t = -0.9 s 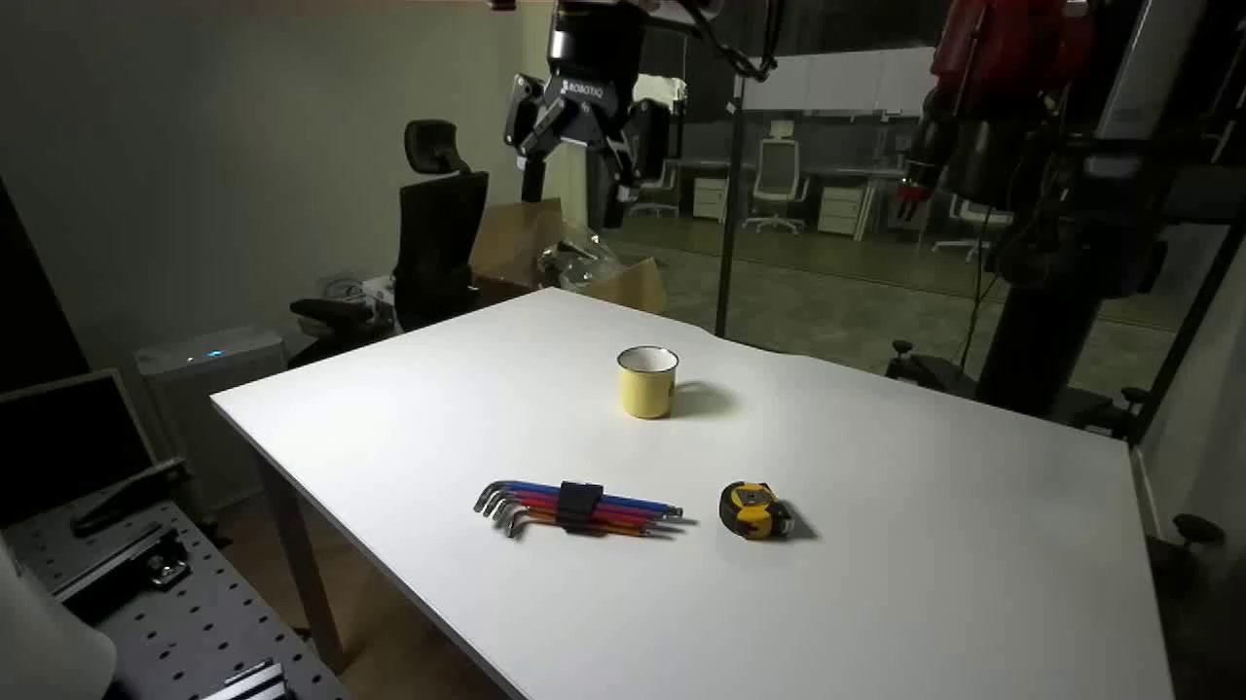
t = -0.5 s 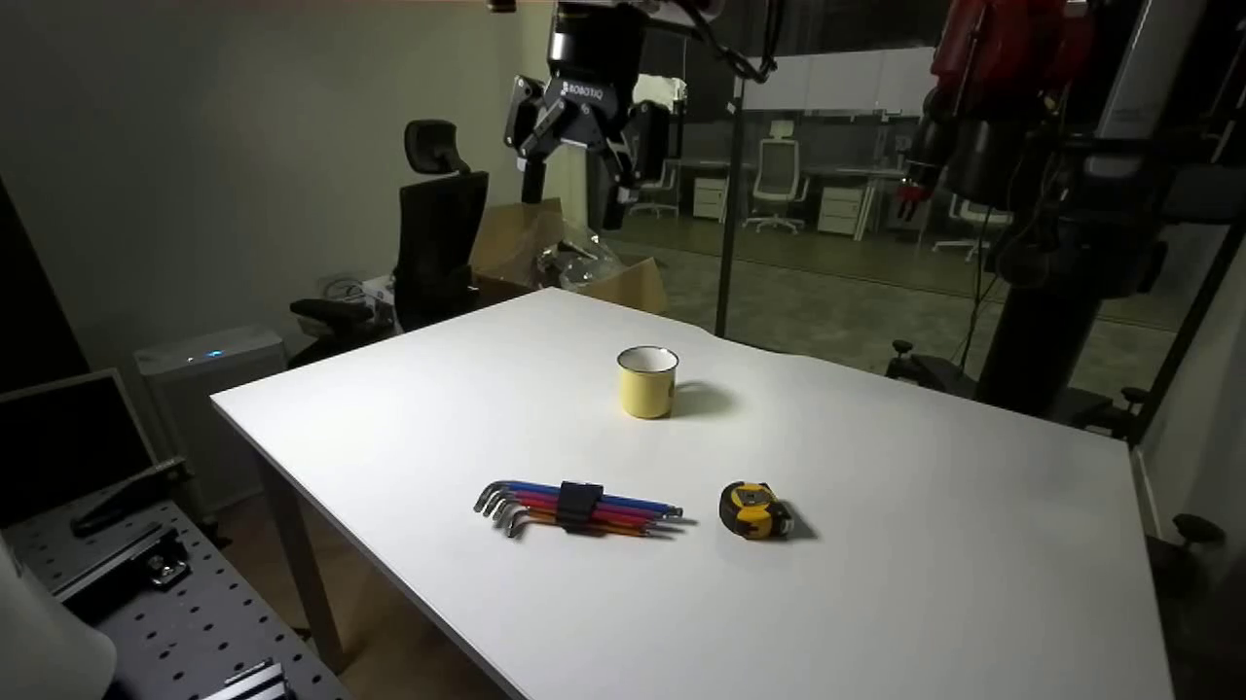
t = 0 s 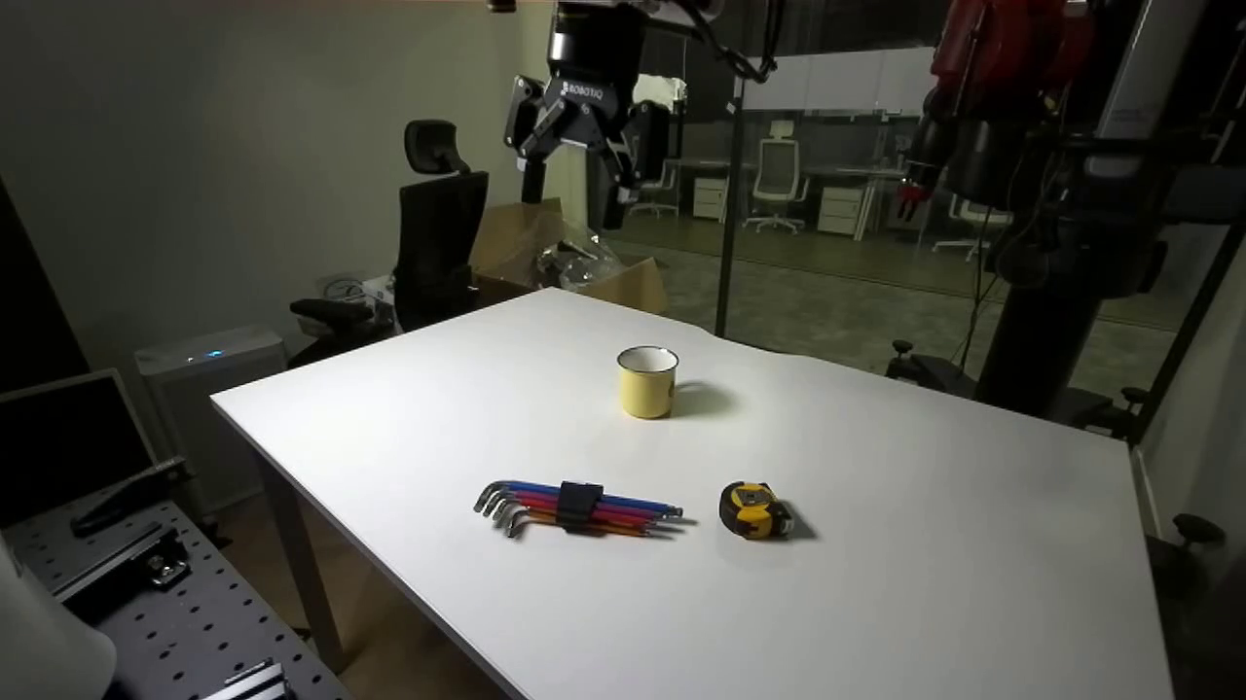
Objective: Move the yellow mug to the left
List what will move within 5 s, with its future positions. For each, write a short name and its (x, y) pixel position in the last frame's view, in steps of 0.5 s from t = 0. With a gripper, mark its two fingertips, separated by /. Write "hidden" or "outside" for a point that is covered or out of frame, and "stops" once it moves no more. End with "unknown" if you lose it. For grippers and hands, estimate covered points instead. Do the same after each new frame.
gripper: (611, 230)/(537, 206) (641, 224)/(568, 204) (745, 234)/(675, 229) (743, 248)/(678, 238) (725, 310)/(673, 292) (736, 327)/(686, 312) (684, 334)/(635, 322) (671, 347)/(623, 336) (668, 351)/(619, 340) (657, 352)/(607, 343) (661, 364)/(608, 357)

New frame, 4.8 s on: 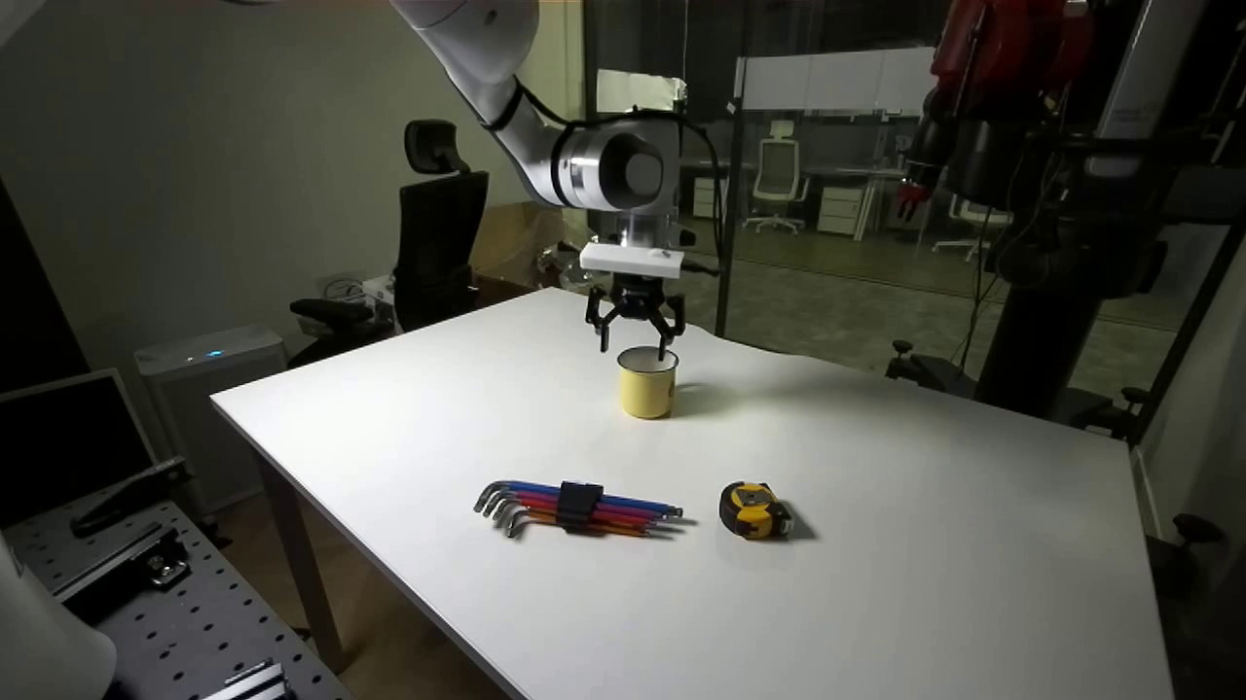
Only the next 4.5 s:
yellow mug: (646, 381) (649, 382) (654, 383) (663, 382) (667, 380) (647, 372) (620, 360) (596, 351) (583, 346) (582, 346)
gripper: (660, 358)/(608, 350) (661, 372)/(610, 366) (651, 376)/(627, 373) (645, 373)/(638, 372) (645, 372)/(639, 372) (629, 365)/(622, 364) (592, 351)/(586, 351) (569, 341)/(563, 341) (570, 334)/(555, 333) (584, 327)/(547, 324)

